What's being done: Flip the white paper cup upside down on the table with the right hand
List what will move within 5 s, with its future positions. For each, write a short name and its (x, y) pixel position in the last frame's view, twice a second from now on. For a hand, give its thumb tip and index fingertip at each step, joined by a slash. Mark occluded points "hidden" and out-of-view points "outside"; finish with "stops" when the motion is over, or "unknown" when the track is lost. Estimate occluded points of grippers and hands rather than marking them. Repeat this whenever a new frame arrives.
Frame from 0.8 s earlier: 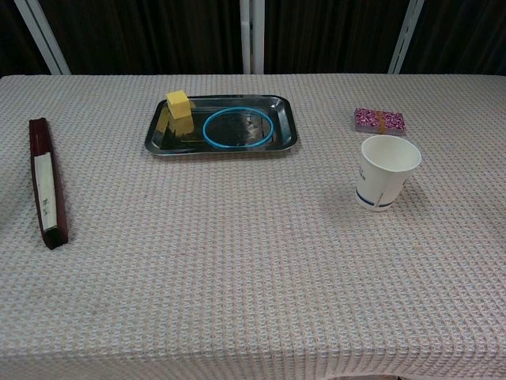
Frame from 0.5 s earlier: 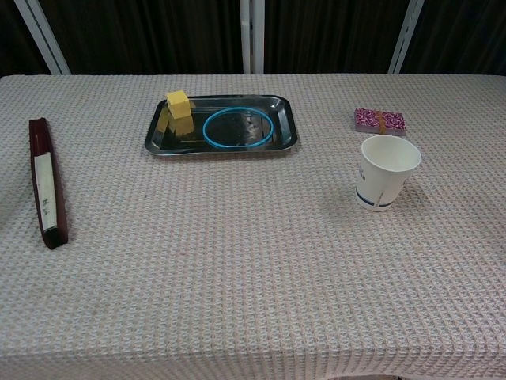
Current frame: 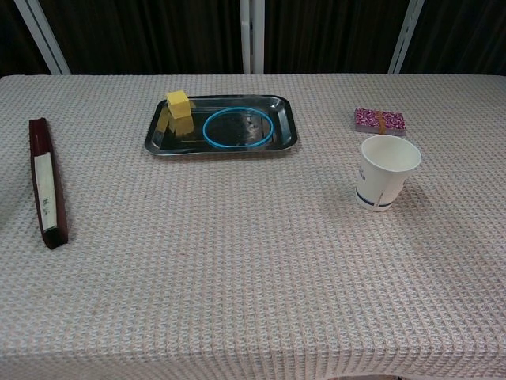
white paper cup: (385, 173) (385, 173) (385, 173) (385, 173) (384, 163) (388, 158) (400, 185) (404, 194) stops
right robot hand: outside outside (412, 187)/(324, 130) (406, 188)/(338, 148) (401, 177)/(360, 146) (398, 175)/(377, 137) (411, 204)/(388, 131) (424, 204)/(371, 116) (413, 215)/(338, 142) (397, 228)/(325, 154) (392, 219)/(328, 156)

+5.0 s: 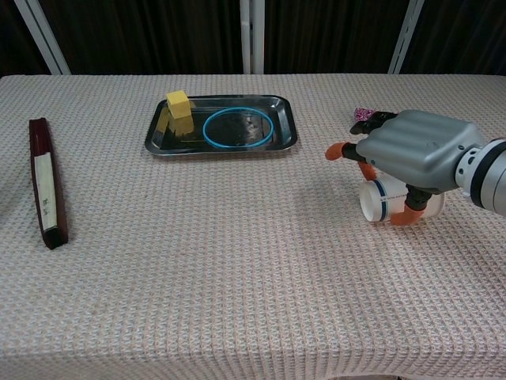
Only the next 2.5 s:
white paper cup: (403, 195) (394, 182) (390, 151) (391, 173) (400, 187) (400, 187)
right robot hand: (392, 219)/(328, 156) (379, 199)/(337, 142) (382, 150)/(376, 66) (387, 172)/(386, 86) (414, 194)/(405, 100) (504, 184)/(492, 68)

